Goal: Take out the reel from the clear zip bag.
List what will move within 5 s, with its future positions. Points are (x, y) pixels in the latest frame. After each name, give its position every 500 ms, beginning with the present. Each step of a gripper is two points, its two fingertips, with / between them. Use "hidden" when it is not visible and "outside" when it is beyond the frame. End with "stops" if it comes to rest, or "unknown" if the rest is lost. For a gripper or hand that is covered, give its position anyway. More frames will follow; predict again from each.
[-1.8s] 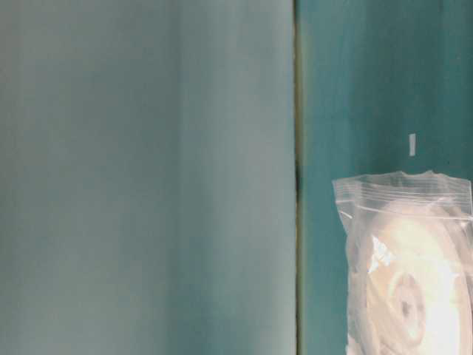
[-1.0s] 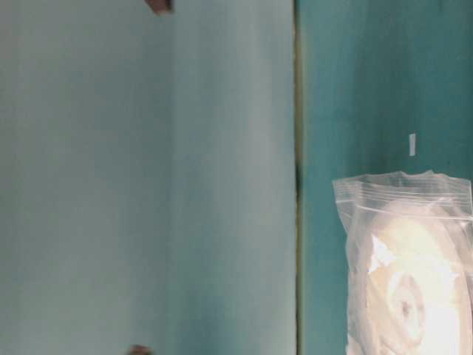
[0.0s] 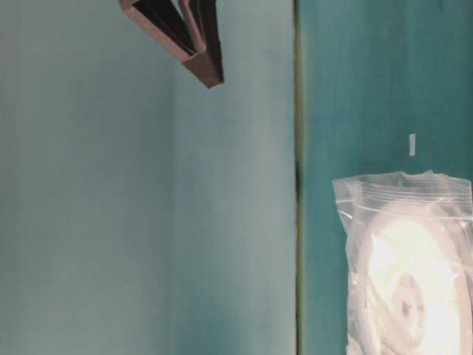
white plastic reel: (412, 303) (412, 303) (412, 303) (412, 303) (414, 297) (415, 293) (415, 293) (415, 293) (416, 296) (419, 303) (421, 308)
right gripper: (211, 87)/(222, 83) (216, 88)/(227, 83) (222, 88)/(233, 83) (227, 88)/(238, 83) (267, 79)/(278, 74) (332, 97)/(344, 78) (369, 142)/(383, 112) (389, 187)/(403, 156) (395, 214)/(412, 183) (396, 234)/(414, 202) (400, 232)/(414, 211)

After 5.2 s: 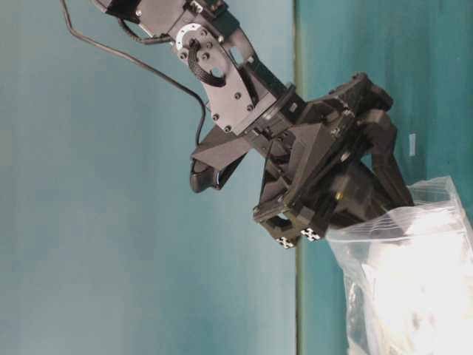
white plastic reel: (422, 311) (421, 297) (418, 238) (415, 163) (412, 116) (410, 81) (410, 57) (410, 43) (411, 40) (414, 36) (414, 35)
clear zip bag: (409, 285) (414, 281) (417, 278) stops
right gripper: (406, 228)/(415, 214) (412, 216)/(420, 202) (409, 154)/(415, 138) (404, 83)/(409, 65) (398, 36)/(402, 20) outside outside outside outside outside outside

